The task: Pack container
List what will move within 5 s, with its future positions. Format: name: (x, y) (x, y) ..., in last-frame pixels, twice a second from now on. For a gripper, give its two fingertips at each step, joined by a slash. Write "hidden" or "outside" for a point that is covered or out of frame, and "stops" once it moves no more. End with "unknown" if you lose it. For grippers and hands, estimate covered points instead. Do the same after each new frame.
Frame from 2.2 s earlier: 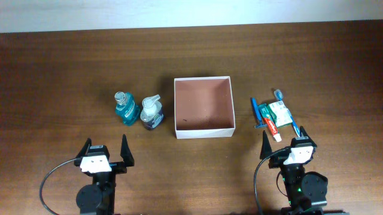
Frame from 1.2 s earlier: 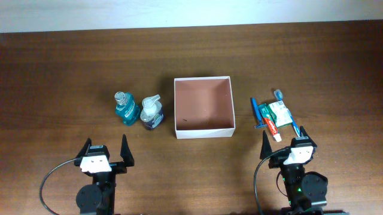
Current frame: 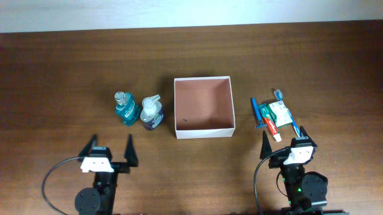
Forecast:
robot's left gripper: (99, 134)/(132, 136) (128, 134)/(155, 150) (113, 121)/(145, 131) (116, 96)/(145, 101) (136, 88)/(166, 100) (140, 88)/(168, 103) (147, 95)/(165, 105) (142, 98)/(159, 107) (144, 99)/(159, 107) stops

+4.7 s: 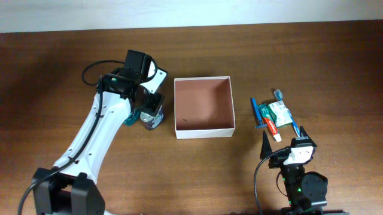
clear pump soap bottle: (152, 113) (152, 113) (150, 116) (149, 113) (152, 101) (166, 89) (176, 87) (181, 87) (185, 88) (183, 89) (183, 90)
robot's left gripper: (145, 98)/(159, 105) (148, 101)/(158, 107) (150, 101)/(157, 105) (149, 99)/(156, 103) (151, 80)/(159, 84) (159, 66)/(168, 69) (179, 59)/(187, 61) (185, 60)/(193, 62) (183, 63)/(191, 65) (179, 67)/(192, 70) (176, 72)/(191, 75)

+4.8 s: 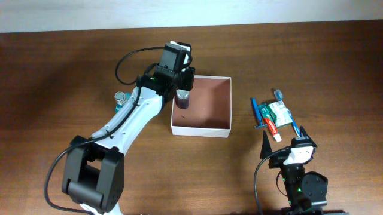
robot's left gripper: (177, 70)/(192, 73) (164, 73)/(188, 79) (129, 90)/(160, 98) (111, 90)/(141, 96) (111, 98)/(141, 104) (117, 100)/(140, 105) (118, 99)/(137, 102) (119, 96)/(132, 99) stops

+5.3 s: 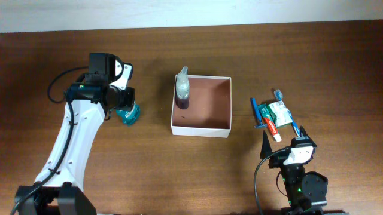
teal mouthwash bottle: (126, 109) (127, 107) (133, 103) (144, 101) (167, 103) (177, 106) (179, 109) stops
robot's left gripper: (120, 97)/(131, 99) (121, 96)/(130, 98) (119, 87)/(129, 89) (123, 84)/(133, 84) (155, 88)/(164, 88) (169, 88)/(179, 88) (170, 91)/(179, 91) (176, 96)/(185, 96) (174, 95)/(183, 95) (170, 94)/(184, 94) (160, 86)/(175, 86)

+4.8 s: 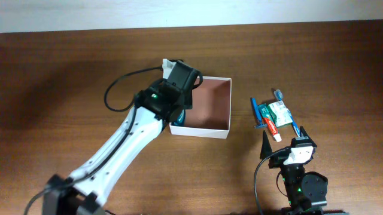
robot's left gripper: (168, 91)/(183, 91) (132, 87)/(133, 87) (126, 94)/(126, 94) (139, 101)/(139, 101) (148, 104)/(148, 104) (156, 111)/(156, 111) (163, 113)/(163, 113) (167, 118)/(167, 118) (177, 124)/(177, 124) (166, 122)/(166, 122) (128, 124)/(152, 119)

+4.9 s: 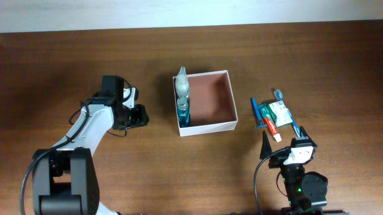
robot's left gripper: (135, 123)/(150, 120) (119, 123)/(145, 119) stops
robot's right gripper: (265, 132)/(296, 128) (265, 132)/(296, 128) (265, 132)/(296, 128) (259, 134)/(288, 129) (266, 131)/(296, 130) (258, 126)/(288, 128) (258, 132)/(288, 132) (262, 134)/(293, 134) stops

